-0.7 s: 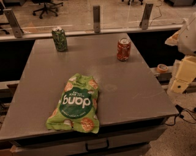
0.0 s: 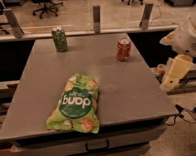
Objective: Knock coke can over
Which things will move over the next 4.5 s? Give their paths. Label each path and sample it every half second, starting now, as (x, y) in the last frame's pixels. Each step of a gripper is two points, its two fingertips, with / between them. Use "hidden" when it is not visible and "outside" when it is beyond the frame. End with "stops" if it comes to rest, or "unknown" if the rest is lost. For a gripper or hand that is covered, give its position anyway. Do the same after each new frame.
red coke can: (124, 49) (124, 49) (124, 49) (124, 49) (114, 52) (109, 54) (122, 52) (127, 52) (117, 53) (115, 53)
robot gripper: (164, 89)/(160, 42) (149, 78)/(151, 41) (134, 68)/(141, 40) (123, 65)/(130, 42) (114, 66)/(117, 43) (109, 66)/(108, 42) (110, 63)/(110, 38) (113, 60)/(114, 34) (120, 56)/(124, 31) (129, 50)/(137, 25)

